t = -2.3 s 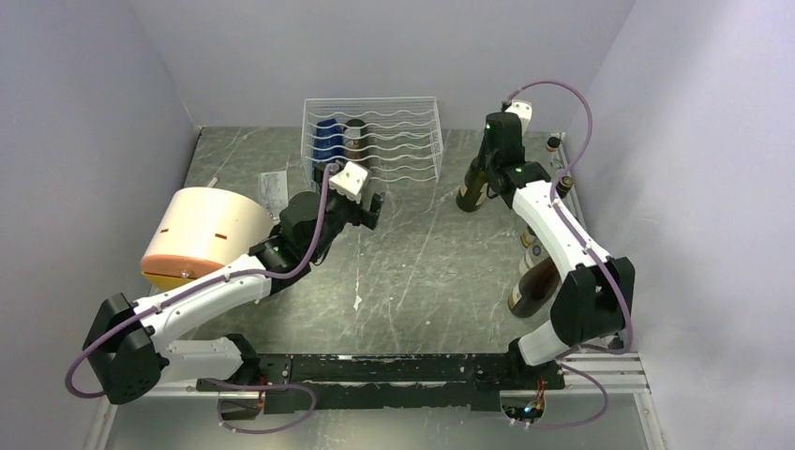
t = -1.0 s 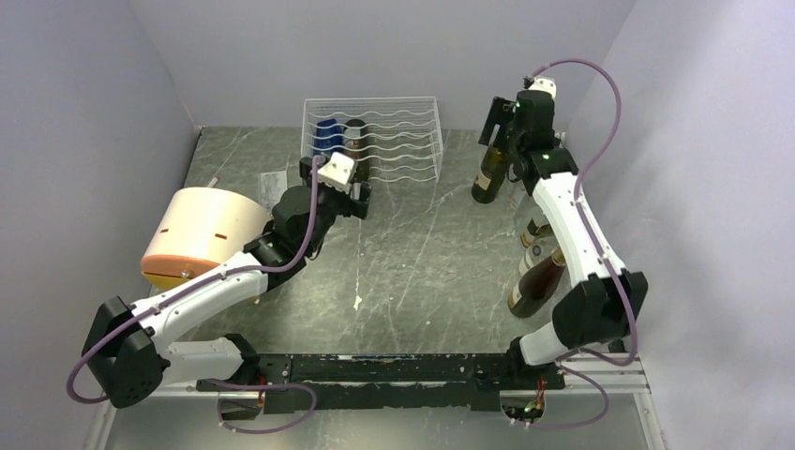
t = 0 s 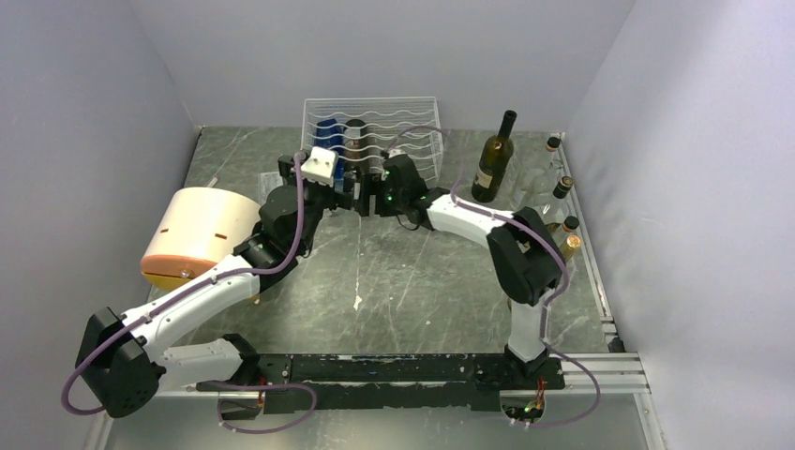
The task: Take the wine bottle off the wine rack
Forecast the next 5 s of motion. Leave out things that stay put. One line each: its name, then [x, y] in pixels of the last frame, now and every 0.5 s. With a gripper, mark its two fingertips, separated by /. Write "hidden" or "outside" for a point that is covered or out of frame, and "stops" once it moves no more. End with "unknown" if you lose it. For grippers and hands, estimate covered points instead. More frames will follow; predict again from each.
dark wine bottle with brown label: [356, 153] [356, 153] [357, 155] [358, 164] [367, 189] [394, 215] [409, 238] [407, 257] [404, 256] [399, 249] [395, 245]
robot's left gripper: [310, 159]/[350, 170] [305, 158]/[345, 168] [305, 159]/[345, 168] [305, 160]/[345, 169] [307, 161]/[347, 171] [334, 168]/[368, 185] [398, 211]/[409, 248] [405, 244]/[407, 281] [406, 246]/[408, 273] [401, 231]/[412, 258] [395, 218]/[413, 250]
robot's right gripper: [357, 207]/[383, 206] [343, 200]/[366, 202] [343, 195]/[360, 197] [354, 203]/[363, 205] [372, 221]/[381, 222] [404, 244]/[413, 245] [428, 262]/[438, 260] [424, 278]/[432, 275] [425, 268]/[434, 265] [412, 233]/[431, 233] [414, 222]/[423, 223]

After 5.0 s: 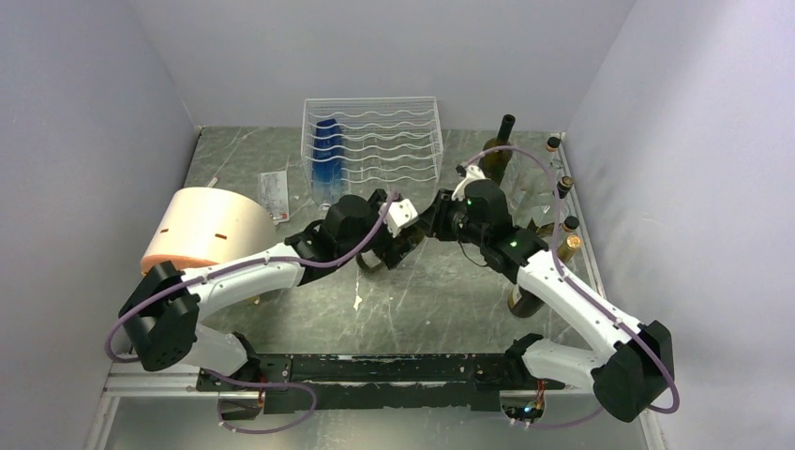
dark wine bottle with brown label: [395, 245] [457, 195] [486, 183] [494, 186] stops
blue square bottle: [328, 162] [328, 162] [328, 162] [328, 162] [328, 162] [328, 162] [328, 162] [328, 162] [328, 162] [331, 170] [336, 181]
robot's left gripper: [396, 215]/[415, 247] [365, 182]/[395, 206] [354, 176]/[385, 196] [352, 175]/[383, 195] [351, 174]/[382, 194] [340, 167]/[373, 185] [293, 154]/[334, 164] [281, 152]/[323, 158] stops
robot's right gripper: [416, 220]/[425, 221] [470, 179]/[481, 182] [494, 166]/[505, 170] [499, 169]/[510, 172] [493, 163]/[517, 169] [481, 147]/[514, 154] [375, 202]/[403, 200] [325, 212]/[351, 218] [316, 195]/[339, 206] [316, 182]/[336, 196] [324, 190]/[337, 200]

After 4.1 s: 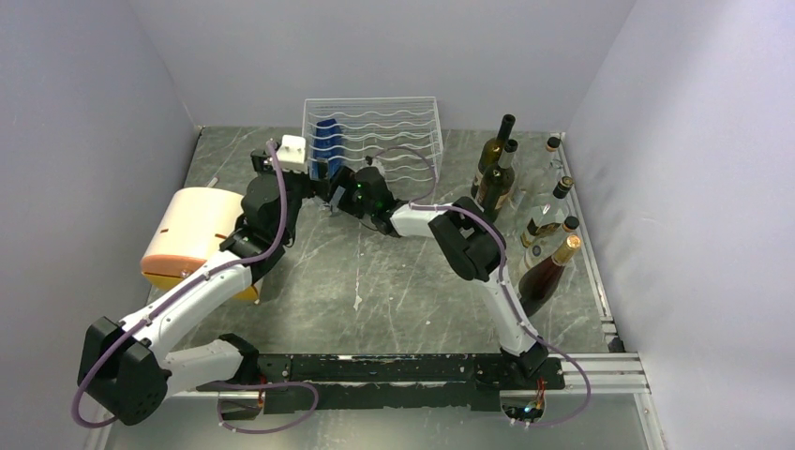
blue square bottle: [328, 162] [333, 173] [337, 184] [351, 203] [385, 228] [412, 244] [413, 258] [408, 262] [397, 255] [405, 246] [450, 225]
robot's left gripper: [282, 153]/[323, 159] [283, 154]/[323, 160] [285, 155]/[324, 161] [292, 155]/[331, 163] [346, 167]/[372, 190] [410, 240]/[411, 279] [409, 248]/[410, 282] [410, 252]/[411, 279] [398, 236]/[408, 260] [392, 228]/[404, 251] [390, 201]/[412, 236]
robot's right gripper: [316, 192]/[339, 204] [317, 182]/[335, 194] [328, 197]/[341, 206] [351, 224]/[366, 232] [394, 244]/[413, 246] [416, 266]/[436, 262] [415, 275]/[432, 269] [414, 263]/[438, 256] [410, 240]/[439, 235] [397, 234]/[418, 231] [425, 217]/[450, 215]

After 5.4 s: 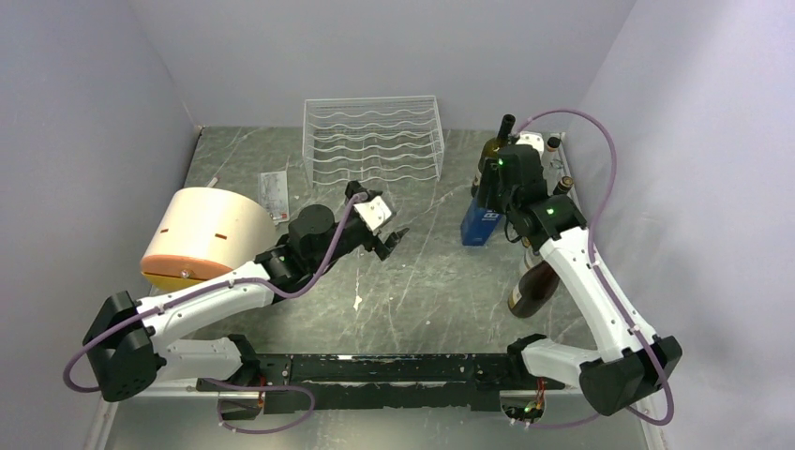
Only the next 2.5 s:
robot's left gripper: [385, 194]/[409, 228] [375, 185]/[402, 217] [366, 177]/[395, 208] [358, 174]/[388, 202] [302, 120]/[346, 135] [203, 103]/[258, 113]
robot's right gripper: [483, 192]/[511, 197] [497, 191]/[524, 196] [494, 189]/[521, 194] [486, 179]/[526, 186] [492, 167]/[535, 167] [538, 160]/[589, 160]

